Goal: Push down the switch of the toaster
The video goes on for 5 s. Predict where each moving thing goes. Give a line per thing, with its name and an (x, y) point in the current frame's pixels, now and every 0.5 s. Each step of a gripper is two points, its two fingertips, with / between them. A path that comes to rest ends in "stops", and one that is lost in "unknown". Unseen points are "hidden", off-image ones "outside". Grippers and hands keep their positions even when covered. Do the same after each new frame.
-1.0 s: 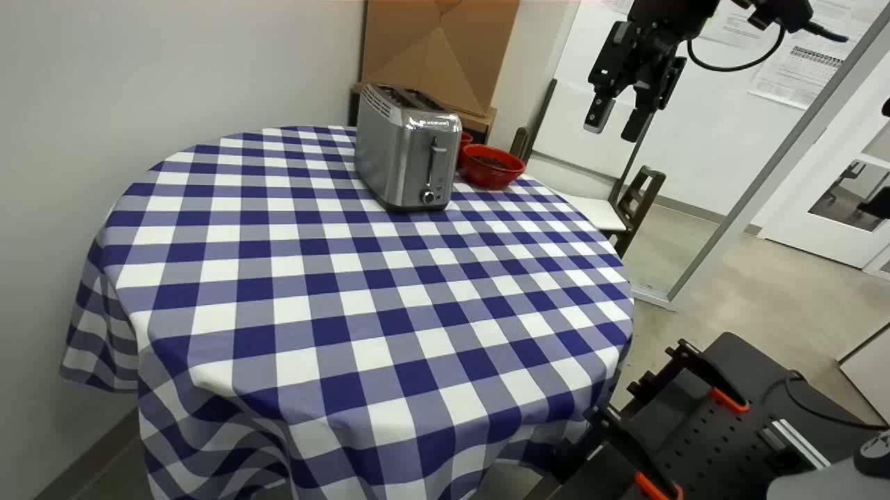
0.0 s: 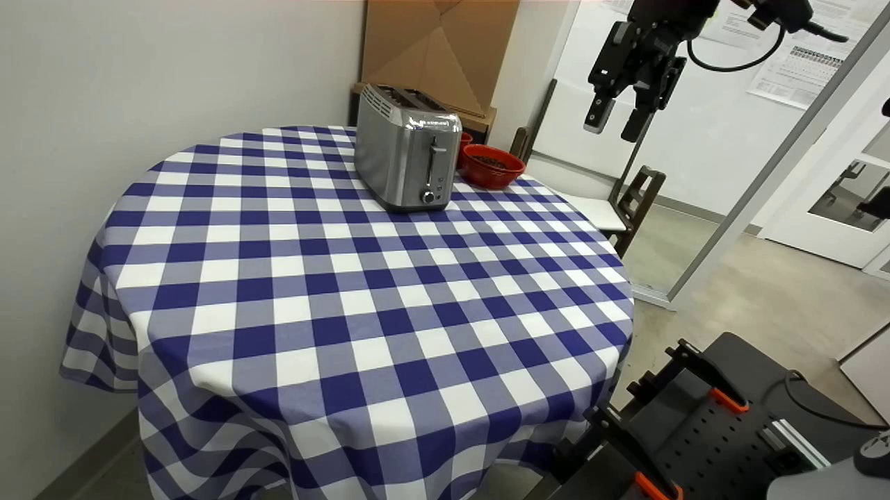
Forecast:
gripper: (626, 139)/(592, 133) (626, 139)/(592, 133) (625, 138)/(590, 131) (581, 120)/(542, 115) (524, 98)/(480, 93) (477, 78)/(438, 71) (446, 88)/(433, 86) (450, 117)/(449, 117) (445, 138)/(445, 138) (435, 146)/(435, 146) (433, 162)/(432, 162)

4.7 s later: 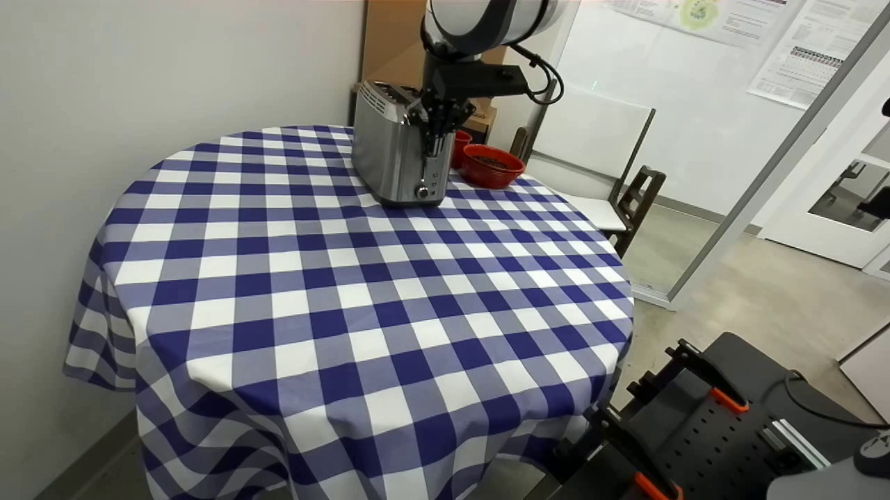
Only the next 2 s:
toaster lever: (431, 157) (428, 168) (427, 176) stops
gripper: (434, 152)/(434, 152) (432, 170)/(432, 170) (431, 172)/(430, 172) (431, 173)/(430, 173) (435, 166)/(415, 167)

